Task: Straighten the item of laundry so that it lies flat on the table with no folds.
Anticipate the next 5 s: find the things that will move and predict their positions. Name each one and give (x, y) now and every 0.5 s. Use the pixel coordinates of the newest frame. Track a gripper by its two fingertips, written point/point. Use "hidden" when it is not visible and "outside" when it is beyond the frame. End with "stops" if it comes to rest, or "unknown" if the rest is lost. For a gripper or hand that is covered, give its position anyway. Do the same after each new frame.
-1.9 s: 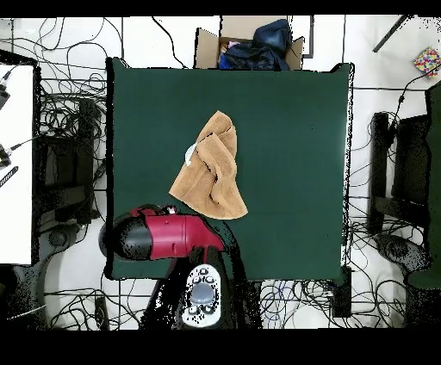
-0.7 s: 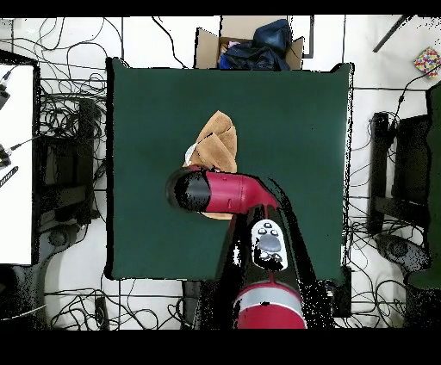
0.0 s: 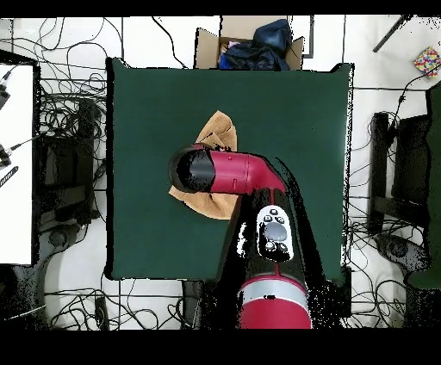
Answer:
gripper: (205, 152)/(218, 152) (206, 148)/(219, 147) (206, 150)/(219, 150) (208, 151)/(221, 151) (214, 142)/(226, 142) (214, 126)/(226, 126) (217, 108)/(230, 107) (225, 92)/(238, 92) (232, 79)/(247, 79) (233, 77)/(247, 77) (230, 84)/(244, 84)

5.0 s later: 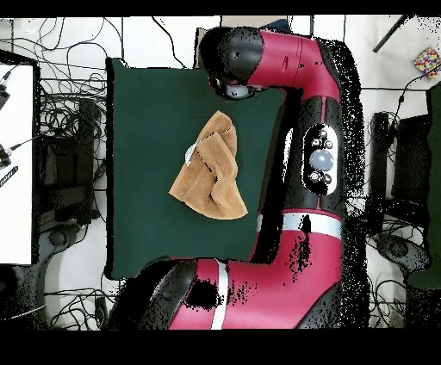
gripper: (229, 86)/(244, 85) (226, 95)/(240, 95) (225, 102)/(239, 102) (223, 107)/(236, 106) (217, 124)/(229, 124) (208, 147)/(221, 145) (204, 149)/(216, 147) (203, 145)/(215, 144) (205, 143)/(217, 142) (211, 141)/(215, 141) (214, 141)/(214, 141)

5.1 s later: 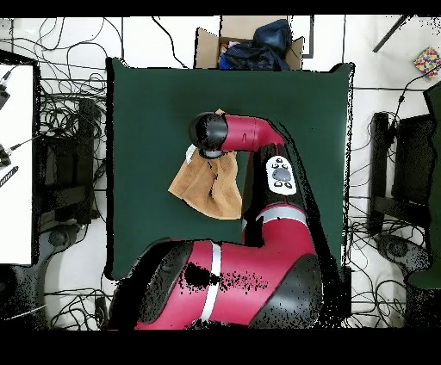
tan towel: (210, 172) (209, 171) (212, 149) (219, 121) (225, 85) (233, 91) (233, 106) hidden (209, 159) (201, 186) (188, 208)
gripper: (214, 141)/(214, 141) (213, 136)/(213, 136) (215, 122)/(215, 122) (220, 87)/(220, 87) (218, 49)/(218, 49) (223, 43)/(223, 43) (229, 61)/(229, 61) (226, 111)/(226, 111) (217, 161)/(217, 161) (201, 192)/(201, 192) (176, 222)/(176, 222)

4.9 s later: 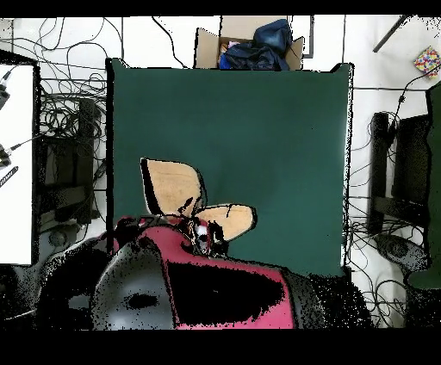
tan towel: (192, 202) (169, 229) (166, 227) (165, 214) (168, 204) (186, 187) (208, 168) (226, 146) (236, 129) (236, 125) (236, 125)
gripper: (182, 216)/(182, 216) (157, 239)/(157, 239) (149, 241)/(149, 241) (148, 220)/(148, 220) (149, 208)/(149, 208) (184, 164)/(184, 164) (224, 138)/(224, 138) (248, 109)/(248, 109) (248, 78)/(252, 78) (240, 69)/(255, 69) (249, 51)/(265, 52)

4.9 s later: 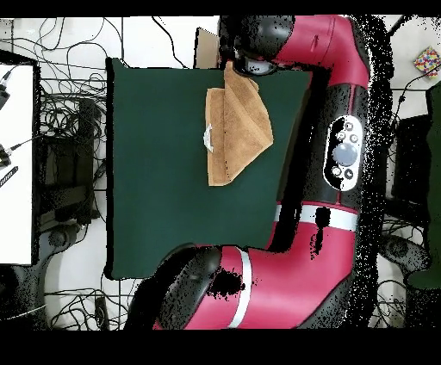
gripper: (247, 54)/(262, 55) (270, 49)/(287, 48) (300, 52)/(315, 48) (292, 58)/(307, 54) (263, 69)/(276, 65) (242, 76)/(255, 71) (246, 78)/(260, 72) (261, 81)/(274, 76) (263, 87)/(276, 82) (256, 98)/(268, 93) (254, 107)/(265, 102)

